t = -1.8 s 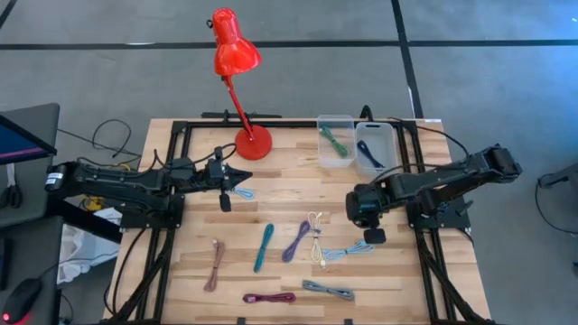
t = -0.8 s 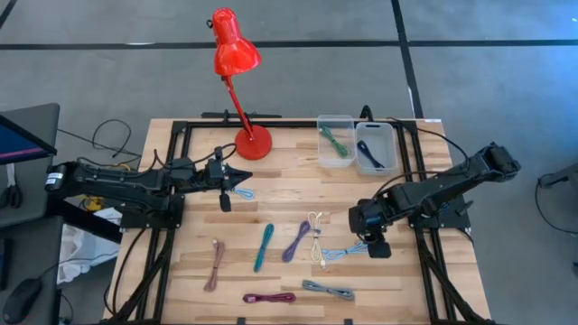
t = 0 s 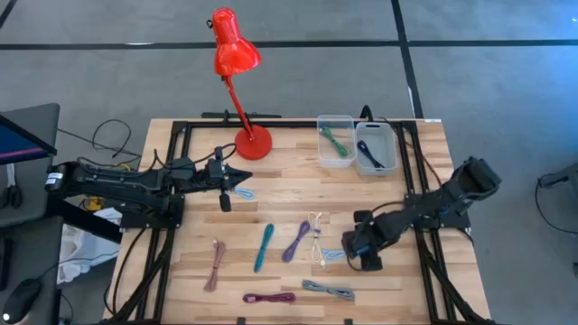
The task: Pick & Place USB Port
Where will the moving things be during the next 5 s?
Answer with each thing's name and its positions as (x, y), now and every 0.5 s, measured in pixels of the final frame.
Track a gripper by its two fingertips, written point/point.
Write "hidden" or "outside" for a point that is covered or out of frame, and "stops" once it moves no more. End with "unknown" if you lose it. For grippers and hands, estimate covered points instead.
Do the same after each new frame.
light blue cable: (348, 250) (348, 250) (344, 244) (345, 210) (345, 176) (343, 152) (341, 132) (338, 128) (334, 131) (331, 135) (331, 138)
robot's right gripper: (361, 250)/(359, 240) (356, 251)/(355, 246) (355, 245)/(355, 245) (354, 212)/(354, 211) (348, 180)/(348, 180) (341, 155)/(341, 155) (344, 139)/(344, 139) (337, 138)/(337, 138) (333, 140)/(333, 140) (333, 141)/(335, 139) (328, 153)/(330, 149)

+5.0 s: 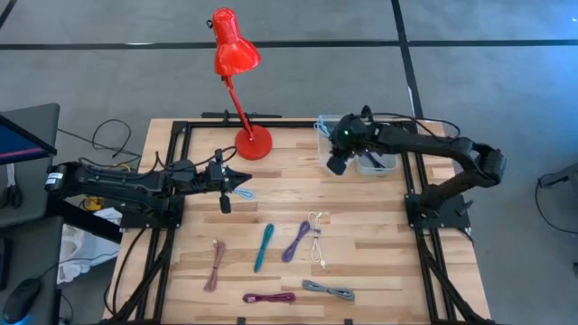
purple cable: (297, 240) (297, 240) (297, 240) (297, 240) (297, 240) (297, 240) (297, 240) (296, 239) (292, 229) (292, 194) (305, 152)
robot's right gripper: (328, 153)/(330, 149) (317, 183)/(317, 179) (309, 199)/(308, 195) (311, 217)/(307, 207) (305, 230)/(301, 221) (308, 235)/(304, 228) (306, 235)/(303, 227) (304, 235)/(303, 231) (301, 228)/(301, 227) (303, 194)/(303, 194) (318, 154)/(318, 154)

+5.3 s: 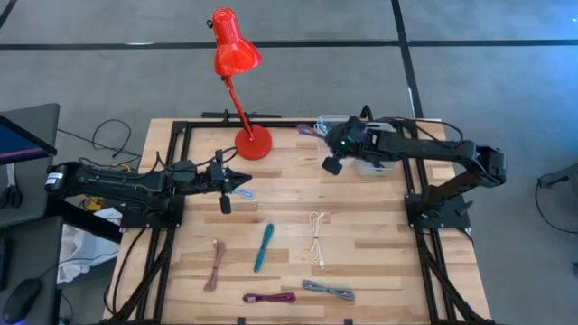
purple cable: (317, 135) (326, 132) (335, 130) (335, 131) (332, 134) (331, 136) stops
robot's left gripper: (252, 177)/(252, 177) (252, 177)/(252, 177) (252, 177)/(252, 177) (239, 180)/(239, 180) (229, 184)/(229, 184) stops
robot's right gripper: (329, 143)/(329, 143) (345, 139)/(345, 138) (344, 137)/(344, 137) (340, 136)/(340, 136) (339, 138)/(339, 138) (336, 146)/(337, 145) (335, 139)/(339, 135) (341, 172)/(342, 166) (348, 219)/(347, 212) (350, 252)/(349, 245) (349, 272)/(349, 264)

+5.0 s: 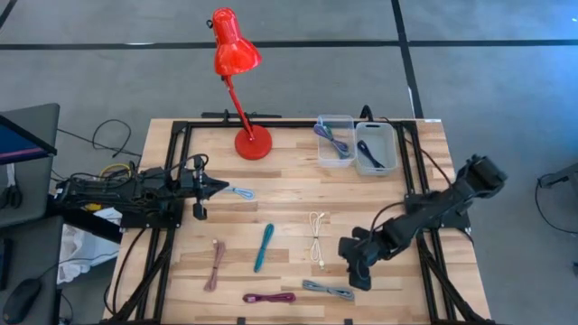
gray cable: (328, 290) (328, 290) (327, 290) (327, 284) (328, 275) (341, 236) (357, 196) (372, 156) (377, 143) (373, 135) (372, 139)
robot's right gripper: (349, 272)/(349, 264) (350, 293)/(351, 281) (347, 298)/(348, 289) (348, 295)/(348, 292) (348, 285)/(348, 284) (361, 242)/(361, 242) (375, 195)/(375, 195) (388, 166)/(388, 166) (389, 157)/(389, 157) (384, 151)/(384, 151) (382, 151)/(382, 151)

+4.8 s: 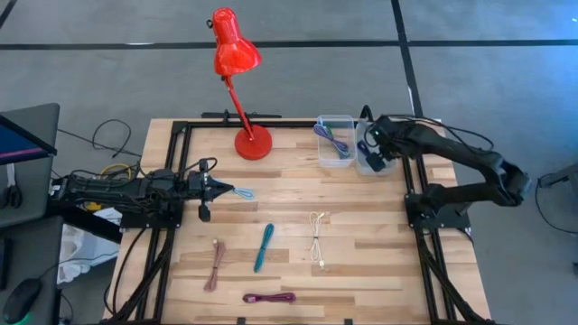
gray cable: (372, 135) (372, 145) (372, 149) stops
robot's right gripper: (384, 151)/(384, 151) (380, 154)/(380, 154) (380, 156)/(383, 154) (376, 166)/(378, 163) (352, 187)/(353, 184) (333, 213)/(332, 209) (321, 216)/(319, 213) (319, 229)/(315, 224) (321, 234)/(315, 228) (319, 236)/(315, 232) (317, 233)/(316, 233)

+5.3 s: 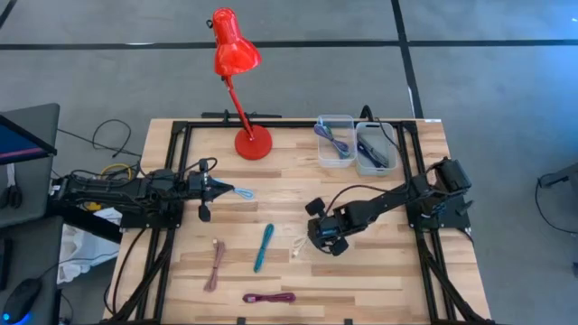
white cable: (310, 235) (306, 198) (318, 157) (331, 136) (331, 140) stops
robot's left gripper: (234, 187)/(234, 188) (234, 187)/(234, 188) (234, 187)/(234, 188) (234, 187)/(234, 188) (234, 187)/(234, 188) (234, 187)/(234, 188) (233, 183)/(233, 183) (231, 176)/(232, 180) (234, 181)/(235, 187) (237, 176)/(239, 181) (238, 176)/(239, 181)
robot's right gripper: (314, 229)/(314, 229) (312, 193)/(312, 193) (325, 156)/(325, 156) (338, 137)/(338, 137) (340, 141)/(340, 141) (333, 138)/(335, 136) (333, 138)/(334, 136) (359, 157)/(360, 154) (379, 168)/(380, 165) (384, 181)/(384, 177) (378, 184)/(378, 181)

